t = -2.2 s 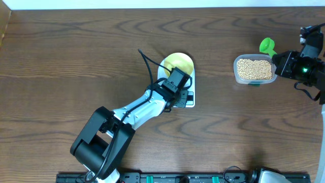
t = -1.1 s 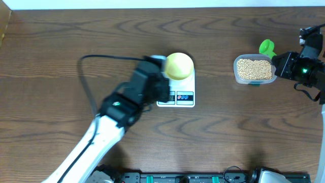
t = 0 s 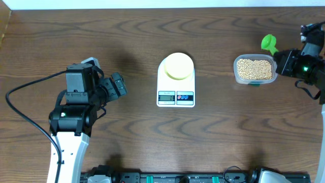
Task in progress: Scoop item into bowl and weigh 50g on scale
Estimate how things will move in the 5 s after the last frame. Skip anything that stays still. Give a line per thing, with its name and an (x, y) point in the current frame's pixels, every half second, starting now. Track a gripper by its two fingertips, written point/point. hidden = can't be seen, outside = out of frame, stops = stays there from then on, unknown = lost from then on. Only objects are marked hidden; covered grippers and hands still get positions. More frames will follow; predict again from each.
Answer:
green plastic scoop: (271, 46) (273, 53) (276, 60) (277, 60) (276, 60) (272, 60) (269, 61) stops
robot's left gripper: (98, 88)/(122, 79) (98, 88)/(122, 79) (98, 88)/(122, 79) (98, 88)/(122, 79) (98, 88)/(122, 79) (98, 88)/(122, 79) (98, 88)/(122, 79) (104, 86)/(127, 78) (121, 93)/(144, 95) (132, 93)/(154, 100) (132, 92)/(154, 99)
robot's right gripper: (276, 55)/(276, 55) (272, 65)/(272, 65) (281, 68)/(281, 68) (282, 68)/(282, 68) (280, 68)/(280, 68) (275, 69)/(275, 69) (273, 68)/(273, 68) stops

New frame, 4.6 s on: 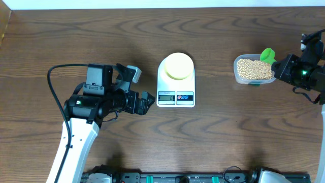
green plastic scoop: (270, 58) (269, 59) (269, 60) (270, 62) (272, 64) (274, 66) (273, 68) (274, 67) (285, 63) (272, 68) (265, 69)
robot's right gripper: (274, 66)/(274, 66) (273, 66)/(273, 66) (273, 67)/(273, 67) (274, 71)/(274, 71) (278, 74)/(278, 74) (278, 74)/(278, 74) (277, 75)/(277, 75) (278, 74)/(278, 74) (288, 70)/(288, 70) (274, 71)/(274, 71) (268, 70)/(268, 70)

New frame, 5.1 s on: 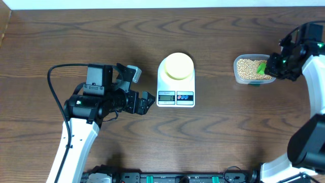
green plastic scoop: (264, 69) (260, 70) (256, 69) (255, 70) (255, 70) (256, 69) (260, 68) (264, 66) (258, 63) (246, 60) (229, 56)
robot's right gripper: (266, 72)/(266, 72) (261, 72)/(261, 72) (257, 71)/(257, 71) (256, 74)/(256, 74) (259, 75)/(259, 75) (265, 75)/(265, 75) (271, 75)/(271, 75) (276, 74)/(276, 74) (276, 72)/(276, 72) (265, 68)/(265, 68) (241, 63)/(241, 63)

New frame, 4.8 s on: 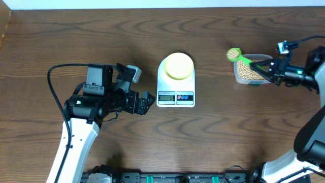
green plastic scoop: (239, 57) (213, 54) (190, 54) (181, 63) (181, 69) (181, 68) (179, 63) (178, 60) hidden (197, 50) (235, 59)
robot's right gripper: (251, 65)/(251, 65) (225, 59)/(225, 59) (199, 59)/(199, 59) (188, 67)/(188, 67) (187, 73)/(187, 73) (185, 73)/(185, 73) (186, 71)/(186, 71) (185, 69)/(185, 69) (186, 68)/(186, 68) (207, 57)/(207, 57) (266, 72)/(266, 72)

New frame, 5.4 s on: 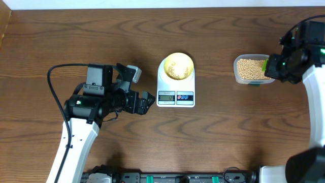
green plastic scoop: (267, 66) (262, 68) hidden (255, 69) (256, 70) (257, 71) (260, 71) (265, 69) (268, 67) (264, 63) (249, 59)
robot's right gripper: (269, 71)/(269, 71) (265, 72)/(265, 72) (259, 72)/(259, 72) (257, 72)/(257, 72) (259, 77)/(259, 77) (263, 78)/(263, 78) (268, 77)/(268, 77) (274, 77)/(274, 77) (278, 77)/(278, 77) (276, 74)/(276, 74) (256, 68)/(256, 68)

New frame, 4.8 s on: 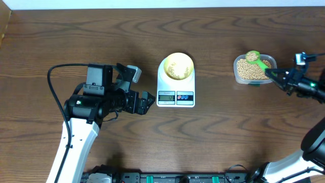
green plastic scoop: (257, 60) (236, 58) (218, 56) (202, 53) (189, 56) (181, 61) (183, 62) (185, 62) (184, 62) (184, 62) (181, 62)
robot's right gripper: (265, 71)/(265, 71) (243, 66)/(243, 66) (230, 65)/(230, 65) (214, 60)/(214, 60) (199, 62)/(199, 62) (187, 67)/(187, 67) (192, 69)/(192, 69) (190, 69)/(190, 69) (192, 70)/(192, 70) (190, 72)/(190, 72) (188, 73)/(188, 73)

